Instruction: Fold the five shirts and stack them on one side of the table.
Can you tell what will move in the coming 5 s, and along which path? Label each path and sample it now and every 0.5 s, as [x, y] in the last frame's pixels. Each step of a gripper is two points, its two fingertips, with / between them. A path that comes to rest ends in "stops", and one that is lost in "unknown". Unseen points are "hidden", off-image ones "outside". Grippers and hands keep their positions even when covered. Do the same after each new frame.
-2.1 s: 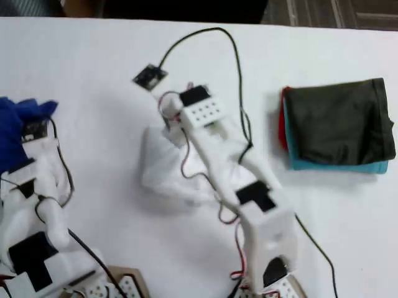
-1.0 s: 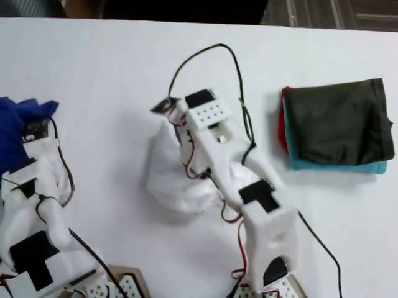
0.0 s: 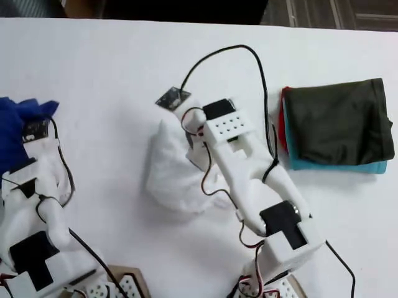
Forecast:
white shirt: [201, 166] [202, 166] [202, 166] [202, 166] [202, 166] [201, 166] [203, 158] [205, 152] [204, 155] stops
right gripper: [210, 160]/[216, 156] [209, 143]/[214, 139] [208, 114]/[214, 109] [223, 149]/[234, 143] [236, 170]/[252, 160] [237, 161]/[244, 157] [236, 113]/[242, 109] [231, 104]/[236, 101] [221, 112]/[231, 106] [223, 159]/[229, 155] [231, 158]/[237, 153]

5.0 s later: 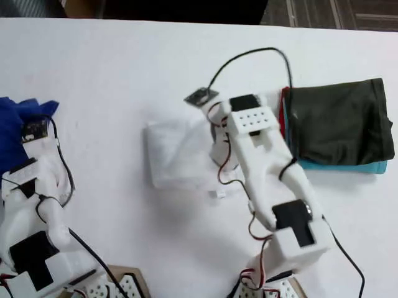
left gripper: [39, 160]/[45, 159] [39, 160]/[45, 159] [39, 160]/[45, 159] [39, 160]/[45, 159] [39, 160]/[45, 159] [42, 159]/[48, 158] [50, 157]/[56, 157] [58, 155]/[65, 155] [127, 155]/[133, 157] [153, 159]/[158, 162] [148, 154]/[153, 157]
right gripper: [231, 158]/[237, 153] [237, 161]/[243, 157] [244, 164]/[250, 160] [249, 170]/[255, 166] [245, 159]/[251, 155] [235, 132]/[241, 127] [234, 129]/[241, 124] [234, 125]/[240, 121] [235, 131]/[241, 127] [236, 133]/[242, 129] [238, 134]/[245, 130]

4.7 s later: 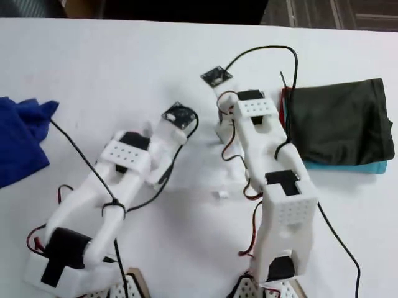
left gripper: [152, 161]/[157, 165] [145, 148]/[151, 151] [139, 135]/[144, 138] [140, 128]/[146, 130] [147, 127]/[153, 129] [140, 122]/[146, 124] [112, 111]/[118, 113] [101, 125]/[108, 126] [91, 138]/[97, 139] [82, 149]/[88, 150] [82, 149]/[88, 150]
right gripper: [236, 133]/[242, 129] [240, 135]/[246, 131] [245, 136]/[251, 132] [250, 154]/[256, 151] [256, 181]/[262, 177] [258, 175]/[265, 171] [252, 154]/[261, 149] [246, 157]/[261, 151] [241, 161]/[261, 154] [235, 164]/[260, 155] [231, 162]/[257, 153]

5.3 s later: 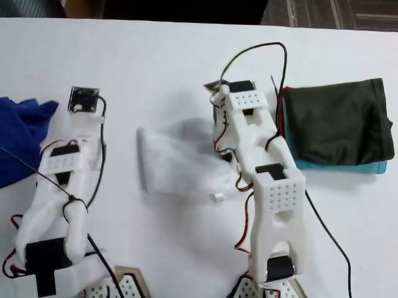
white shirt: [196, 158] [196, 158] [196, 158] [196, 158] [197, 158] [199, 159] [205, 158] [223, 139] [240, 121] [300, 120] [333, 120]
right gripper: [228, 161]/[255, 151] [231, 143]/[259, 133] [223, 150]/[251, 139] [216, 158]/[245, 146] [213, 164]/[242, 150] [216, 166]/[243, 151] [221, 165]/[237, 154] [237, 145]/[248, 138] [252, 125]/[258, 121] [317, 128]/[322, 124] [364, 127]/[369, 122]

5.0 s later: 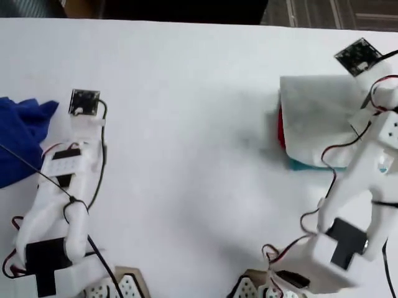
white shirt: [333, 120] [335, 115] [337, 112] [337, 112] stops
left gripper: [83, 152]/[89, 153] [83, 152]/[89, 153] [82, 152]/[88, 152] [79, 150]/[85, 150] [72, 148]/[78, 149] outside outside outside [14, 150]/[25, 148] [30, 153]/[53, 152] [22, 162]/[59, 162]
right gripper: [364, 127]/[369, 122] [367, 116]/[373, 112] [373, 105]/[386, 101] [353, 108]/[367, 110] [329, 138]/[341, 139] [294, 147]/[303, 144] [256, 176]/[263, 171] [250, 198]/[256, 193] [250, 200]/[256, 195] [250, 200]/[256, 195] [250, 196]/[256, 191]

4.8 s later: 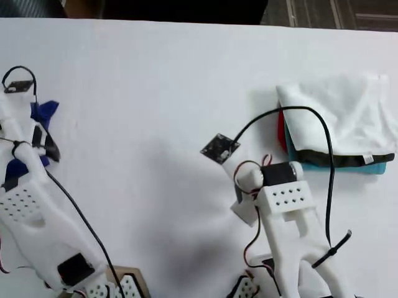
royal blue shirt: [17, 140] [17, 140] [17, 140] [16, 140] [16, 140] [15, 140] [19, 140] [56, 156] [69, 173] [79, 187] [77, 190]
left gripper: [24, 161]/[58, 161] [21, 163]/[59, 163] [17, 164]/[56, 164] [13, 164]/[50, 164] [14, 165]/[51, 165] [27, 167]/[34, 166] [45, 150]/[52, 148] [114, 140]/[121, 144] [79, 137]/[89, 143] [44, 132]/[55, 138] [16, 126]/[25, 123]
right gripper: [250, 200]/[256, 195] [250, 189]/[256, 184] [250, 182]/[256, 177] [250, 182]/[256, 177] [250, 181]/[256, 176] [250, 181]/[256, 176] [254, 175]/[260, 170] [271, 175]/[277, 171] [256, 176]/[262, 172] [237, 181]/[243, 176] [202, 193]/[210, 183]

